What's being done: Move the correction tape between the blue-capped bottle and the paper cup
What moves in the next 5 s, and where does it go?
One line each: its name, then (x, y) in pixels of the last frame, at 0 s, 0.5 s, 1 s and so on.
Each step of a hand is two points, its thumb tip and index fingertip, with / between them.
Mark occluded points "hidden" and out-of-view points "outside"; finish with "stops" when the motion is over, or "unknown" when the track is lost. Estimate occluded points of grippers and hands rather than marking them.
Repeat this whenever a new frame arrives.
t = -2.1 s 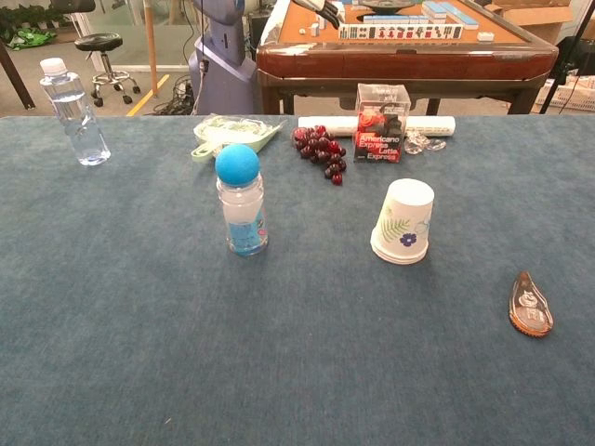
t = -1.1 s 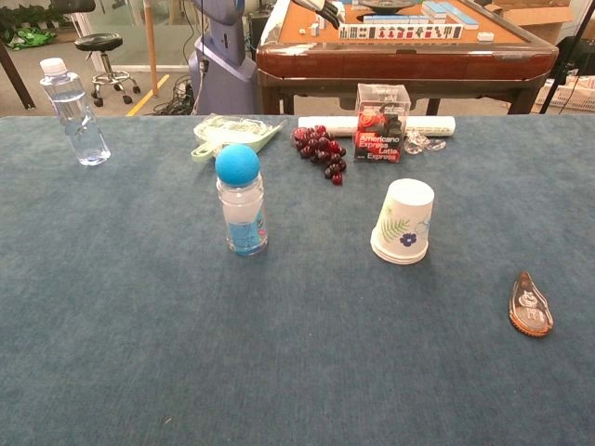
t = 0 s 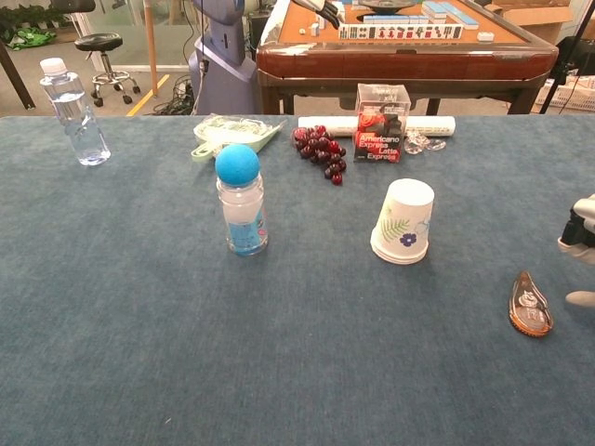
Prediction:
orange and black correction tape: (530, 307) (530, 307) (521, 309) (502, 317) (482, 326) (466, 335) (453, 349) (450, 354) (450, 354) (450, 354) (440, 350)
silver robot hand: (568, 298)/(593, 264) (555, 296)/(593, 265) (535, 298)/(575, 269) (512, 304)/(551, 276) (488, 310)/(527, 284) (467, 315)/(505, 289) (449, 321)/(487, 292) (476, 319)/(518, 287) (519, 337)/(565, 304) (519, 361)/(564, 329) (489, 365)/(530, 334)

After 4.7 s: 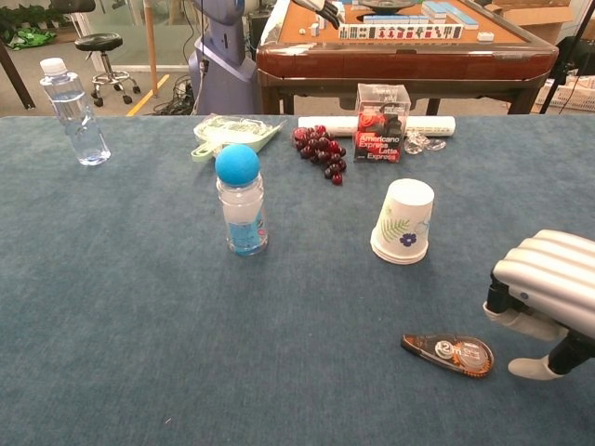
orange and black correction tape: (450, 354) (433, 347) (409, 334) (381, 323) (356, 312) (336, 303) (325, 298) (323, 296) (323, 296) (323, 296) (322, 292)
silver robot hand: (510, 367)/(553, 336) (475, 364)/(514, 333) (450, 349)/(486, 318) (419, 337)/(452, 308) (392, 326)/(420, 295) (371, 317)/(397, 286) (362, 307)/(389, 275) (350, 308)/(377, 275) (328, 321)/(352, 288) (321, 319)/(344, 286) (317, 311)/(341, 279)

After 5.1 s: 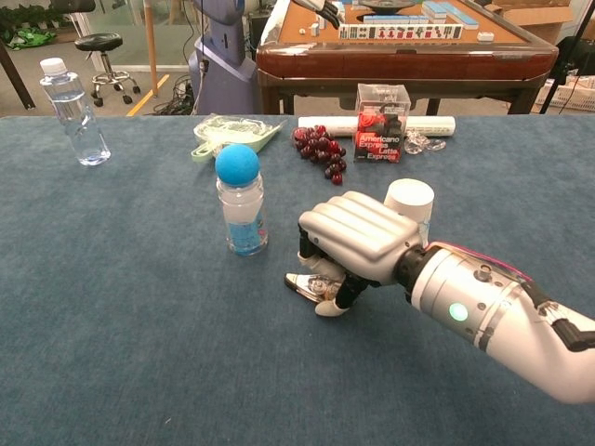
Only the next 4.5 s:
orange and black correction tape: (322, 290) (323, 280) (323, 269) (323, 259) (323, 251) (323, 245) stops
silver robot hand: (316, 309)/(340, 277) (322, 298)/(346, 267) (324, 285)/(347, 254) (325, 275)/(348, 245) (327, 264)/(349, 235) (323, 259)/(344, 230) (314, 249)/(341, 216) (395, 226)/(400, 189) outside outside

